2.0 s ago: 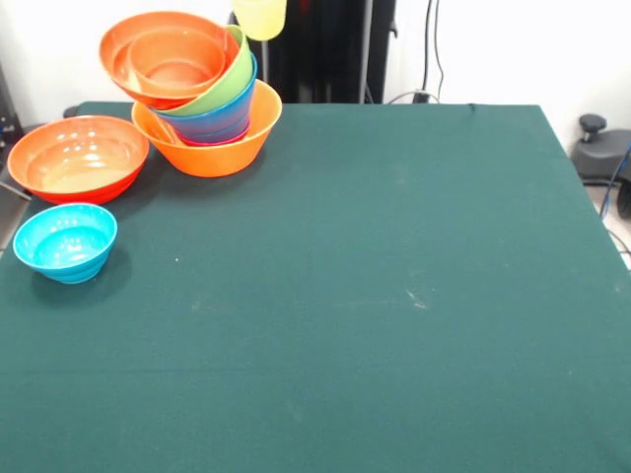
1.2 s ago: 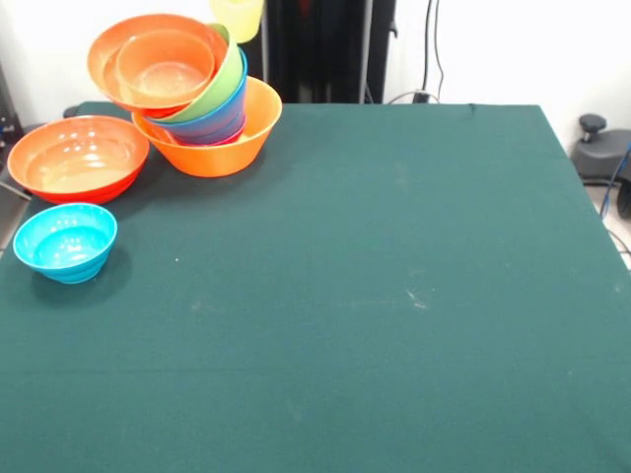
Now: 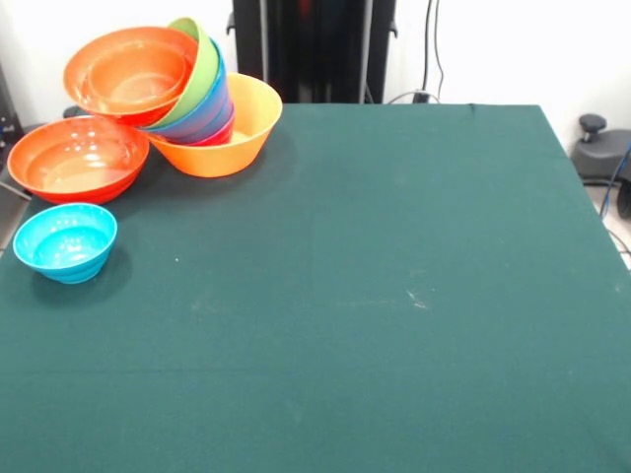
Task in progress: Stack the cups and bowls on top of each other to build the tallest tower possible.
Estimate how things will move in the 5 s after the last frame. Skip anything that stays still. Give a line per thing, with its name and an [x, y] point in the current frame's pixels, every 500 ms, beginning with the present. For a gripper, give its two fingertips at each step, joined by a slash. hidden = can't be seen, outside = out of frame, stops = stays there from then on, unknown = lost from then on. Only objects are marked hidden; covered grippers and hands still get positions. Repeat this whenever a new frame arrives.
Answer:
yellow cup: hidden hidden [288, 0] [256, 34] [242, 41] [221, 19] [205, 9] [189, 17] [170, 32] [156, 47] [141, 69]
gripper: outside outside outside [226, 25]/[226, 25] [217, 39]/[217, 39] outside outside outside [135, 15]/[135, 15] [129, 32]/[129, 32] [141, 34]/[110, 39]

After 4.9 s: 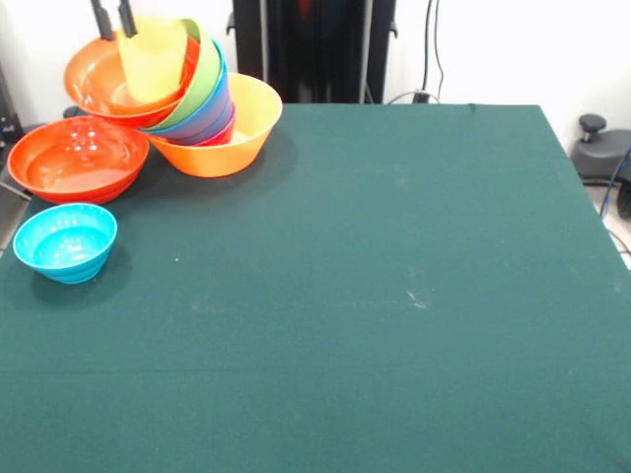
yellow cup: [152, 59] [43, 157] [53, 161] [51, 158] stops
small orange bowl: [135, 80] [72, 138] [76, 142] stops
large orange bowl: [132, 77] [107, 125] [106, 131] stops
green bowl: [178, 76] [183, 82] [220, 77] [203, 78] [200, 80] [207, 80] stops
blue bowl: [185, 90] [192, 93] [221, 91] [206, 92] stops
purple bowl: [194, 108] [200, 110] [219, 105] [208, 106] stops
pink bowl: [200, 127] [205, 129] [218, 127] [210, 128] stops
gripper: [127, 36]/[125, 36] [140, 32]/[104, 37] [137, 14]/[99, 18] outside [242, 21]/[202, 26] [420, 84]/[384, 95] [451, 92]/[414, 103] [397, 112]/[359, 117] [400, 141]/[365, 148] [347, 149]/[313, 155] [347, 149]/[313, 154]

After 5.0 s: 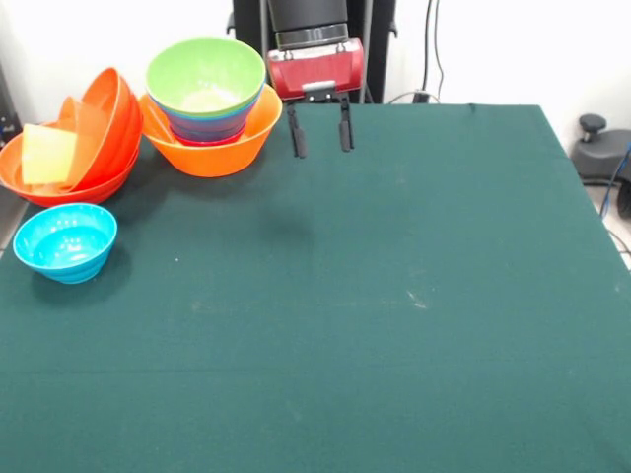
gripper: [348, 149]/[313, 154] [318, 83]/[281, 88] [266, 36]/[230, 42] [280, 35]/[245, 44] [242, 13]/[206, 21] outside outside [75, 23]/[35, 33] [73, 35]/[34, 43] [73, 9]/[32, 11] [110, 30]/[68, 29]

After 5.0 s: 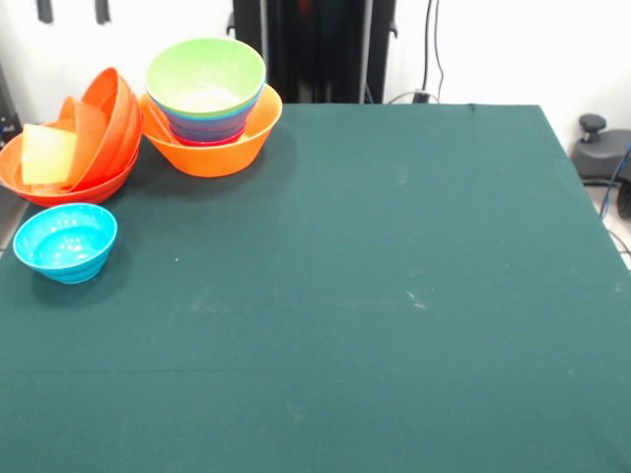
gripper: [110, 30]/[68, 29] [172, 80]/[133, 82] [183, 104]/[148, 108] [189, 109]/[156, 114] [171, 100]/[137, 104] [145, 85]/[109, 87] [155, 92]/[120, 95] [178, 109]/[145, 115] [188, 115]/[155, 121] [174, 109]/[141, 115] [136, 91]/[101, 95]

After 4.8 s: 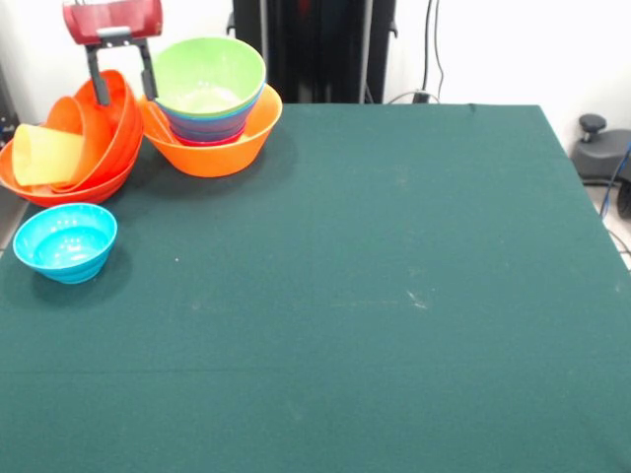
yellow cup: [47, 156] [47, 156] [47, 156] [52, 162] [57, 166] [54, 161] stops
small orange bowl: [78, 142] [78, 142] [76, 141] [78, 152] [82, 159] [77, 156] stops
large orange bowl: [97, 132] [97, 132] [95, 133] [89, 140] stops
wide red-orange bowl: [68, 164] [68, 164] [68, 164] [69, 171] [70, 176] stops
gripper: [151, 98]/[117, 103] [132, 97]/[98, 101] [150, 136]/[119, 143] [143, 149]/[143, 149] [142, 149]/[142, 149] [128, 144]/[128, 144] [119, 132]/[85, 137] [119, 132]/[85, 137] [122, 132]/[88, 138] [158, 143]/[123, 150] [171, 147]/[137, 154]

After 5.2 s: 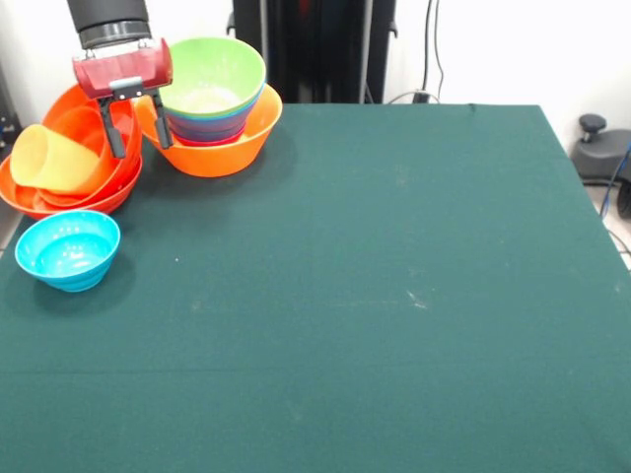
yellow cup: [52, 161] [52, 161] [52, 161] [52, 161] [52, 161] [52, 161] [55, 164] [50, 161] [40, 163] stops
small orange bowl: [75, 155] [75, 155] [75, 155] [75, 155] [75, 155] [75, 155] [80, 157] [74, 155] [62, 156] stops
large orange bowl: [87, 143] [87, 143] [87, 143] [87, 143] [87, 143] [87, 143] [85, 143] [83, 142] [71, 142] [63, 142] [64, 143]
wide red-orange bowl: [69, 176] [69, 176] [69, 176] [69, 176] [69, 176] [69, 176] [69, 176] [68, 177] [61, 178] [56, 180] [56, 180]
gripper: [167, 147]/[133, 154] [162, 140]/[131, 153] [199, 136]/[166, 150] [186, 127]/[151, 136] [135, 94]/[99, 98] [158, 109]/[123, 114] [195, 119]/[163, 126] [190, 124]/[157, 130] [176, 122]/[144, 127] [163, 99]/[133, 107] [164, 87]/[133, 96]

